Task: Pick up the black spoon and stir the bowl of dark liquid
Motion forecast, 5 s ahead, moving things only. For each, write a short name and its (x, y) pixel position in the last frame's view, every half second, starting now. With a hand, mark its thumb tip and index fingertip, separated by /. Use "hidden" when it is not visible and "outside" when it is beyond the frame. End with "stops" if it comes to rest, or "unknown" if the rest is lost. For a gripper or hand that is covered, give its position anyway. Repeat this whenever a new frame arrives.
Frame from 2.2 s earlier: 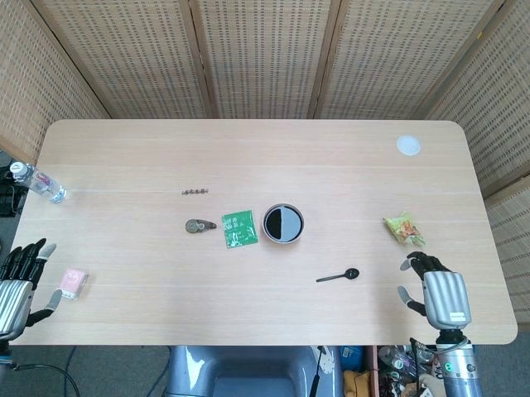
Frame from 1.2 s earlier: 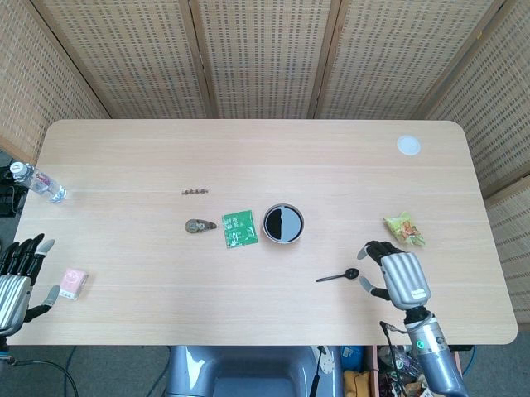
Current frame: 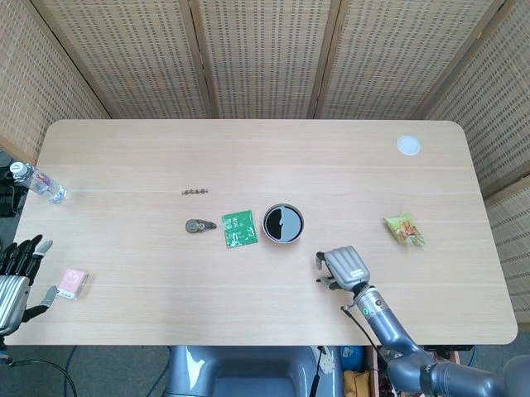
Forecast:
black spoon: (340, 275) (340, 275) (340, 275) (338, 274) (336, 272) (336, 272) (338, 262) (333, 243) (316, 224) (298, 216) (285, 217)
right robot hand: (321, 279)/(319, 268) (326, 280)/(322, 273) (326, 282)/(323, 275) (325, 282)/(322, 276) (324, 283)/(320, 277) (321, 280)/(319, 275) (323, 265)/(322, 261) (319, 240)/(317, 238) (303, 218)/(301, 215) (286, 208)/(284, 204) (276, 210)/(275, 207)

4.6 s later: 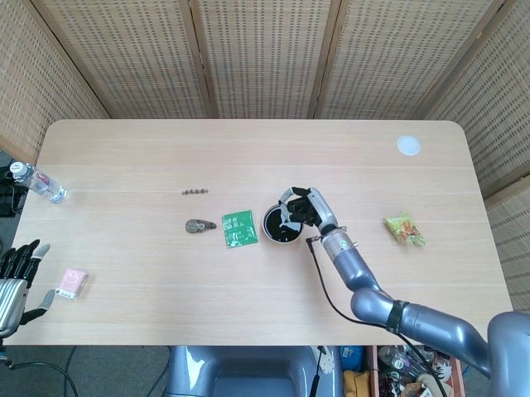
black spoon: (294, 215) (283, 218) (282, 222) (281, 224) (283, 223) (283, 226) (284, 223) (289, 221) (282, 224) (284, 220) (285, 220)
right robot hand: (282, 206)/(281, 203) (275, 211)/(274, 208) (273, 217)/(272, 213) (272, 220)/(271, 216) (274, 219)/(274, 216) (274, 222)/(273, 219) (277, 219)/(276, 215) (284, 216)/(283, 212) (275, 220)/(274, 217) (278, 215)/(277, 211) (279, 216)/(278, 212)

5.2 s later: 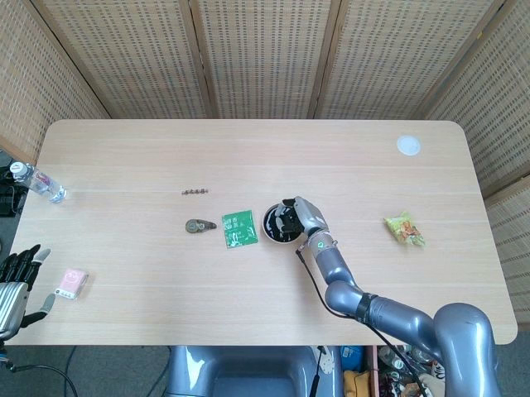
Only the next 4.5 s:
black spoon: (284, 222) (280, 218) (282, 219) (278, 221) (278, 219) (277, 221) (273, 223) stops
right robot hand: (277, 218)/(277, 214) (273, 212)/(272, 208) (276, 212)/(274, 209) (271, 216)/(270, 212) (271, 214)/(270, 210) (271, 216)/(270, 211) (274, 214)/(275, 204) (295, 217)/(300, 197) (335, 228)/(341, 208) (368, 254)/(370, 225)

